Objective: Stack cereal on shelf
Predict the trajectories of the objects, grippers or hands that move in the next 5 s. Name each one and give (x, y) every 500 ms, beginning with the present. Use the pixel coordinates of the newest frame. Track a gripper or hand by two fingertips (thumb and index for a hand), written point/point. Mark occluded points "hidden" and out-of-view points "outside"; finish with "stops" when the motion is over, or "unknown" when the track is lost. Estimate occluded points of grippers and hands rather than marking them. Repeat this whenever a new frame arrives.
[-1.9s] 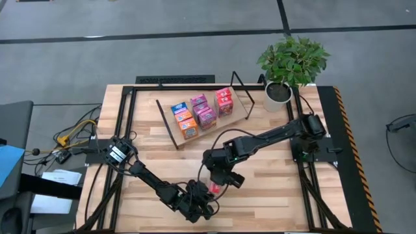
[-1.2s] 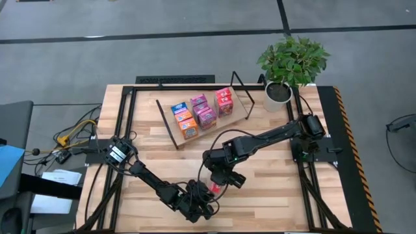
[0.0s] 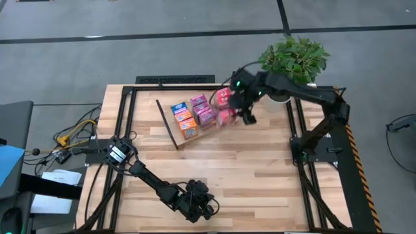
red cereal box: (226, 118) (229, 112) (228, 112) (230, 111) (231, 110) (239, 110) (240, 110) (237, 112) (233, 113) stops
right gripper: (225, 110)/(232, 116) (229, 104)/(237, 111) (228, 104)/(236, 111) (228, 103)/(237, 110) (229, 103)/(238, 110) (235, 101)/(244, 107) (237, 100)/(246, 107) (234, 102)/(243, 109) (231, 105)/(239, 111) (228, 106)/(236, 113) (227, 107)/(235, 114)

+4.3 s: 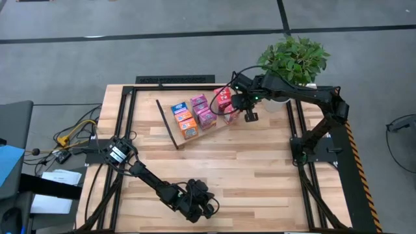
right gripper: (229, 106)/(237, 112) (227, 106)/(235, 114) (226, 107)/(233, 115) (224, 107)/(231, 116) (223, 107)/(231, 116) (222, 106)/(230, 116) (221, 105)/(229, 116) (226, 101)/(232, 111) (232, 92)/(237, 104) stops

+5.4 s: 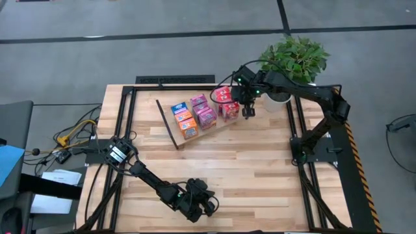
left gripper: (214, 193)/(203, 182) (214, 193)/(203, 182) (214, 193)/(203, 182) (213, 190)/(202, 179) (205, 175)/(195, 164) (187, 157)/(179, 147) (163, 146)/(163, 144) (159, 148)/(159, 146) (158, 151)/(158, 150) stops
right gripper: (230, 90)/(235, 101) (231, 89)/(236, 101) (230, 90)/(234, 101) (237, 90)/(241, 100) (264, 97)/(266, 99) (273, 117)/(274, 118) (268, 124)/(268, 126) (260, 129)/(260, 130) (255, 131)/(256, 132) stops
hand on the right: outside outside outside outside outside outside (375, 164)/(373, 171) (338, 114)/(340, 120) (298, 64)/(301, 71) (262, 34)/(264, 40) (232, 31)/(234, 36)

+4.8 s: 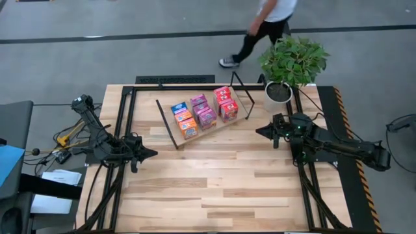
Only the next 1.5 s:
hand on the right: (248, 31)/(250, 36) (207, 31)/(210, 36) (166, 31)/(169, 35) (141, 31)/(145, 35)

